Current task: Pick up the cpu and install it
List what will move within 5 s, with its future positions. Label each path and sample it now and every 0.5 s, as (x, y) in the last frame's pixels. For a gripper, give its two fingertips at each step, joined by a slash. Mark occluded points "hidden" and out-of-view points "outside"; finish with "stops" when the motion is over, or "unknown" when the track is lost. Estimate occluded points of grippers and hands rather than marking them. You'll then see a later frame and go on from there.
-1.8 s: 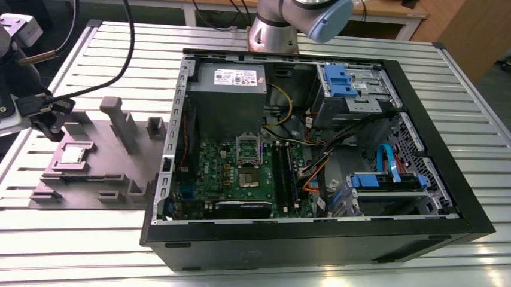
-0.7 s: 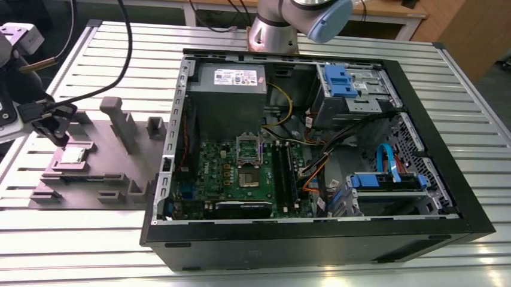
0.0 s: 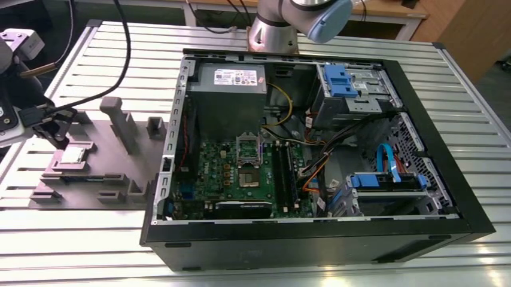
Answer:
gripper: (68, 151)/(68, 151) (69, 153)/(69, 153) (70, 155)/(70, 155) (72, 157)/(72, 157) (73, 157)/(73, 157) (73, 157)/(73, 157) (73, 157)/(73, 157) (73, 157)/(72, 157) (73, 157)/(72, 157) (76, 158)/(70, 158) (80, 158)/(65, 157)

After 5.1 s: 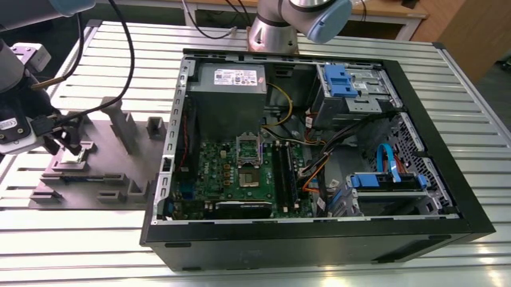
gripper: (81, 157)/(64, 157) (85, 157)/(59, 157) (87, 157)/(57, 157) (87, 159)/(58, 159) (88, 160)/(59, 159) (89, 160)/(60, 159) stops

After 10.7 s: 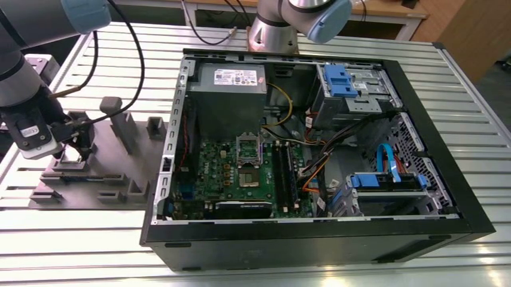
gripper: (91, 160)/(66, 161) (90, 160)/(66, 161) (89, 160)/(69, 161) (89, 160)/(69, 161) (88, 160)/(68, 160) (86, 158)/(66, 158) (86, 157)/(65, 158) (85, 157)/(65, 157) (84, 155)/(63, 155) stops

